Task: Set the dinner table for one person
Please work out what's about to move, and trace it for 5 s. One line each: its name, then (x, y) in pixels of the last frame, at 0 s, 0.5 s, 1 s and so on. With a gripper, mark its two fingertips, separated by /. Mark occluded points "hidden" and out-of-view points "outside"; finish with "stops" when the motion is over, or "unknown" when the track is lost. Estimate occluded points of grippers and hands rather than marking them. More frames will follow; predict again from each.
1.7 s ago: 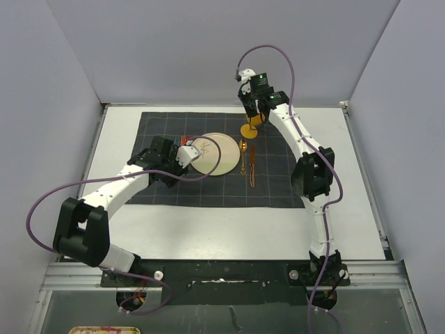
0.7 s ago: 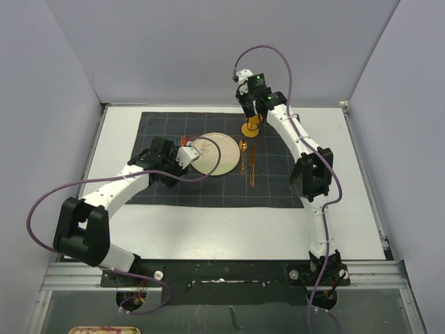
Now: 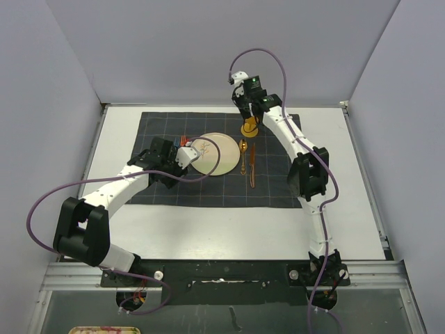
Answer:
robot's left gripper: (169, 172)/(176, 181) (169, 171)/(176, 180) (169, 171)/(176, 180) (168, 172)/(175, 181) (168, 173)/(175, 182) (155, 163)/(165, 170) (153, 164)/(163, 171) (148, 165)/(159, 173) stops
robot's right gripper: (243, 112)/(246, 111) (241, 113)/(247, 110) (241, 112)/(248, 107) (238, 109)/(246, 104) (235, 103)/(243, 97) (252, 147)/(260, 143) (261, 174)/(270, 172) (252, 173)/(261, 172) (250, 173)/(257, 172) stops

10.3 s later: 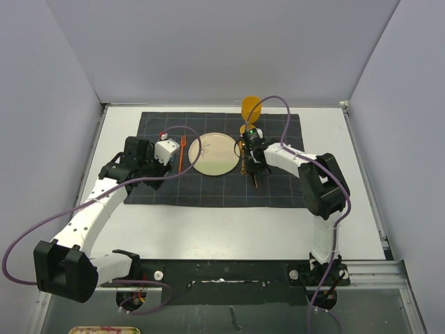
robot's right gripper: (250, 171)/(254, 170) (252, 169)/(256, 169) (256, 163)/(257, 163) (252, 161)/(258, 160) (251, 163)/(257, 163) (251, 169)/(257, 168) (252, 168)/(256, 168) stops

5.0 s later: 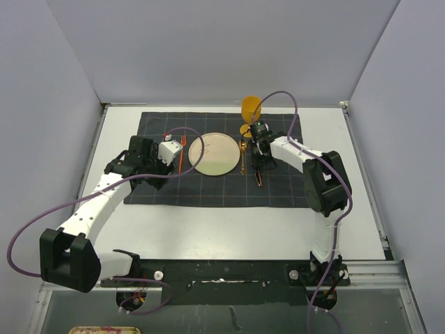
copper knife: (257, 165) (255, 162) (253, 159) (252, 157) (252, 157) (252, 157) (252, 157) (251, 157) (250, 158) stops

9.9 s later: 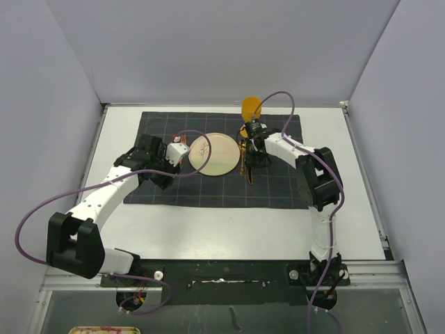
robot's left gripper: (163, 174)/(171, 183) (163, 174)/(171, 183) (163, 175)/(172, 183) (163, 175)/(172, 183) (163, 175)/(172, 183) (163, 175)/(172, 184) (164, 175)/(172, 184) (162, 172)/(170, 180) (161, 162)/(171, 169) (139, 151)/(155, 155) (128, 158)/(147, 158)
robot's right gripper: (248, 165)/(252, 165) (248, 165)/(252, 165) (249, 165)/(252, 165) (249, 165)/(252, 165) (249, 165)/(252, 165) (247, 165)/(253, 165) (248, 163)/(254, 164) (254, 151)/(260, 151) (277, 143)/(284, 143) (285, 147)/(294, 146) (294, 157)/(311, 155)

